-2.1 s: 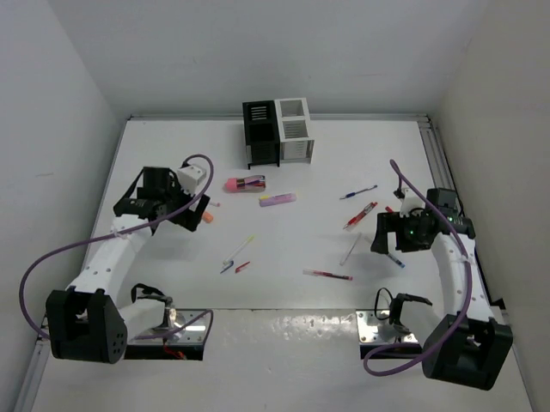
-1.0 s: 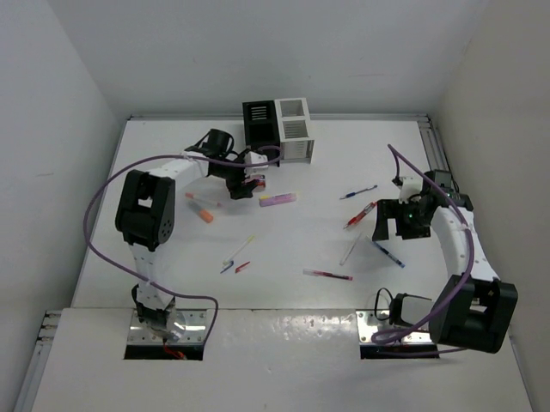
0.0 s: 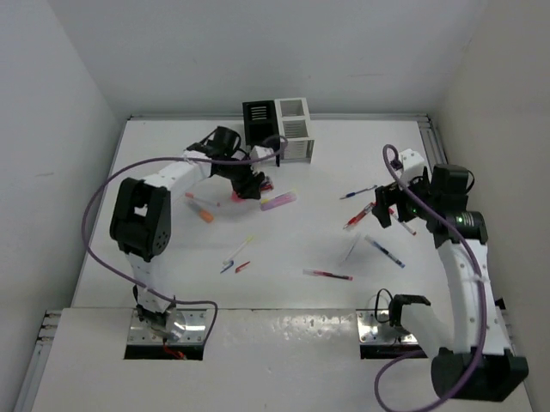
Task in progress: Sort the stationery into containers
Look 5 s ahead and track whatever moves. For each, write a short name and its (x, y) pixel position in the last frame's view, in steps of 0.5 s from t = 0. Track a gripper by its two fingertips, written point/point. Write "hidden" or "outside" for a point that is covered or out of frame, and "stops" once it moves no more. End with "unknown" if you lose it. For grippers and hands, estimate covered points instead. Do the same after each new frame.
clear tube with pink cap: (252, 189) (268, 180) (280, 183) (287, 191) (287, 186) (294, 137) (302, 73) (294, 89) (292, 101) (292, 107) (291, 111)
robot's left gripper: (257, 186)/(260, 197) (277, 166)/(282, 160) (285, 188)/(289, 176) (295, 198)/(300, 188) (291, 195)/(298, 182) (217, 134)/(221, 114) (170, 150)/(178, 135) (174, 153)/(180, 140) (169, 155)/(182, 149) (211, 159)/(221, 168) (269, 191)/(273, 198)
robot's right gripper: (373, 210)/(400, 196) (319, 197)/(325, 164) (284, 219)/(275, 191) (278, 214)/(269, 196) (275, 206)/(270, 195) (270, 132)/(276, 117) (295, 53)/(307, 50) (292, 66)/(303, 65) (293, 76)/(304, 74) (300, 79)/(313, 78) (380, 150)/(391, 150)

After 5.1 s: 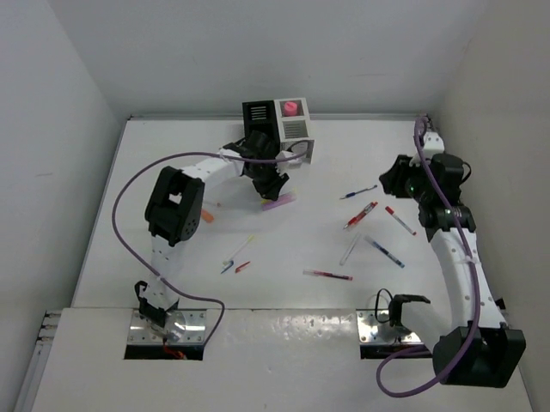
thick purple highlighter: (278, 202) (279, 204) (283, 215) hidden hidden hidden hidden (272, 84) (266, 91) hidden (253, 114)
robot's left gripper: (274, 193)/(277, 200) (285, 196)/(288, 204) (289, 207)/(291, 211) (285, 192)/(289, 190) (282, 202)/(286, 199) (280, 200)/(284, 197) (229, 151)/(241, 137) (184, 137)/(203, 130) (175, 157)/(195, 149) (166, 163)/(191, 163) (185, 193)/(203, 203)
robot's right gripper: (381, 176)/(390, 176) (380, 189)/(389, 189) (363, 188)/(372, 182) (307, 217)/(300, 194) (283, 231)/(268, 213) (270, 217)/(264, 211) (256, 165)/(255, 160) (264, 67)/(268, 64) (261, 77)/(265, 75) (258, 91)/(263, 89) (257, 105)/(271, 100)

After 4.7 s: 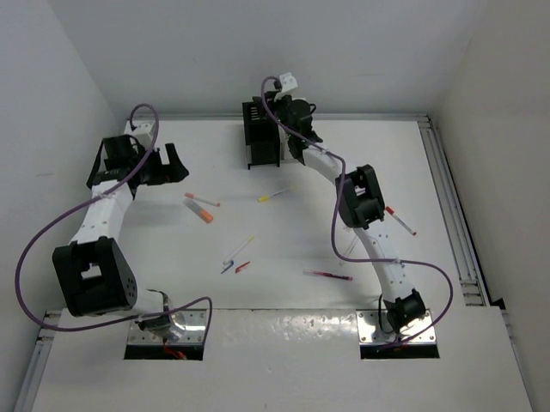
thick orange highlighter: (198, 210) (198, 210) (198, 210) (198, 210) (198, 210) (198, 210) (201, 205) (229, 132) (255, 78) (258, 96) (258, 113)
robot's left gripper: (164, 175)/(189, 173) (190, 185)/(197, 198) (206, 199)/(202, 212) (215, 203)/(207, 216) (215, 206)/(204, 220) (214, 216)/(205, 228) (211, 217)/(207, 223) (269, 168)/(269, 175) (252, 64)/(258, 66) (254, 83)/(259, 85) (234, 80)/(258, 88)
robot's right gripper: (255, 97)/(267, 92) (261, 94)/(276, 87) (319, 124)/(335, 118) (332, 139)/(347, 135) (334, 140)/(349, 136) (334, 142)/(349, 138) (335, 144)/(351, 140) (339, 147)/(354, 143) (344, 149)/(360, 146) (351, 152)/(367, 150) (355, 167)/(375, 163)

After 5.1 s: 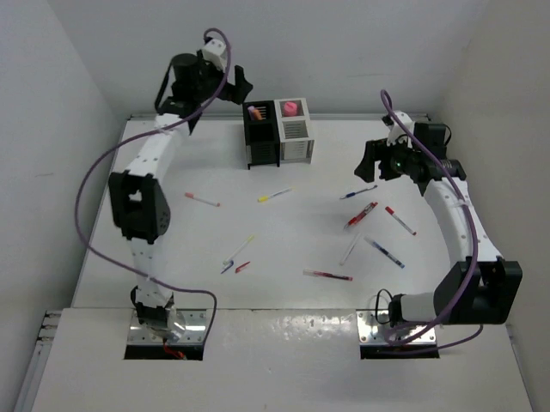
thin white marker with salmon cap: (202, 200) (202, 200) (202, 200) (202, 200) (202, 200) (210, 206) (233, 201) (238, 199) (244, 204) (246, 207) (266, 161)
robot's left gripper: (228, 74)/(252, 86) (203, 160)/(218, 179) (198, 175)/(201, 191) (189, 180)/(188, 195) (194, 191)/(193, 200) (197, 203)/(197, 206) (227, 214)/(227, 216) (232, 213)/(232, 214) (238, 218)/(238, 218) (239, 219)/(239, 219) (210, 166)/(210, 175)
robot's right gripper: (357, 171)/(378, 166) (361, 215)/(381, 206) (357, 221)/(375, 210) (351, 211)/(367, 199) (347, 210)/(363, 198) (330, 204)/(341, 187) (299, 200)/(304, 179) (264, 217)/(257, 195) (240, 212)/(234, 199) (237, 208)/(235, 205) (242, 146)/(243, 143)

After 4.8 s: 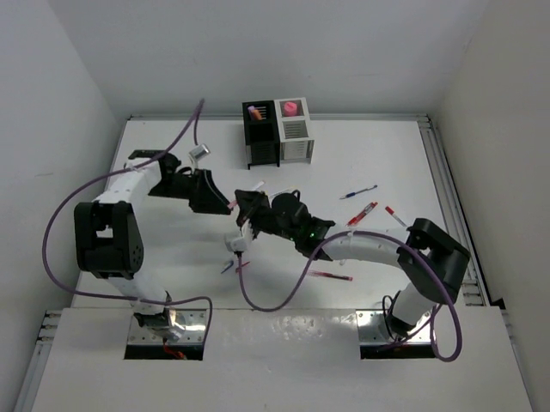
thin white marker with salmon cap: (246, 195) (305, 92) (288, 93) (266, 112) (259, 130) (259, 139) stops
thin white marker with yellow cap: (275, 196) (275, 196) (275, 196) (275, 196) (275, 196) (275, 196) (275, 196) (277, 200) (283, 201) (289, 201) (290, 203)
robot's left gripper: (233, 207)/(231, 211) (170, 112)/(186, 124) (158, 118)/(183, 125) (173, 141)/(198, 156) (186, 167)/(203, 184) (248, 184)/(257, 200) (262, 186)/(270, 198) (267, 196)/(268, 198) (281, 203)/(283, 204) (284, 212)/(286, 212) (286, 211)/(287, 210)
robot's right gripper: (236, 193)/(236, 191) (306, 65)/(309, 64) (291, 93)/(294, 92) (254, 106)/(256, 106) (250, 111)/(262, 106) (298, 94)/(308, 89) (338, 158)/(351, 149) (338, 160)/(350, 149) (311, 214)/(312, 190) (292, 207)/(290, 188) (288, 208)/(286, 194)

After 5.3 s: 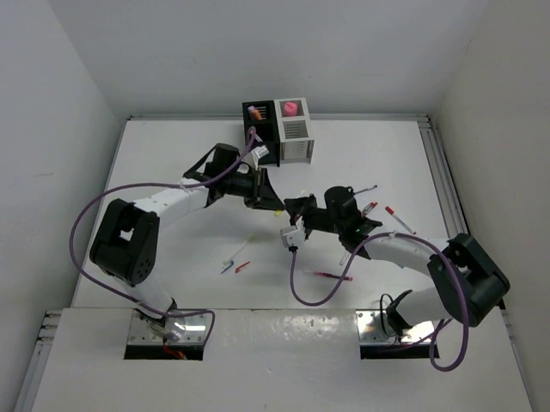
thin white marker with yellow cap: (290, 203) (280, 163) (268, 116) (261, 119) (266, 136) stops
slim white pen with pale yellow tip: (239, 250) (239, 250) (239, 250) (239, 250) (239, 250) (240, 247) (247, 216) (255, 185) (273, 175) (276, 161) (268, 123)
robot's left gripper: (283, 209)/(285, 208) (216, 143)/(231, 137) (200, 153)/(216, 146) (196, 159)/(214, 153) (215, 205)/(229, 215) (234, 243)/(242, 251) (237, 245)/(240, 248) (250, 201)/(253, 203) (279, 173)/(280, 173) (279, 175)/(281, 175) (215, 155)/(233, 152)
robot's right gripper: (283, 204)/(283, 203) (269, 116)/(270, 114) (266, 97)/(268, 96) (259, 113)/(261, 112) (262, 128)/(272, 124) (333, 118)/(344, 115) (347, 152)/(356, 151) (326, 157)/(340, 153) (279, 146)/(289, 143) (272, 156)/(273, 156) (265, 102)/(267, 101)

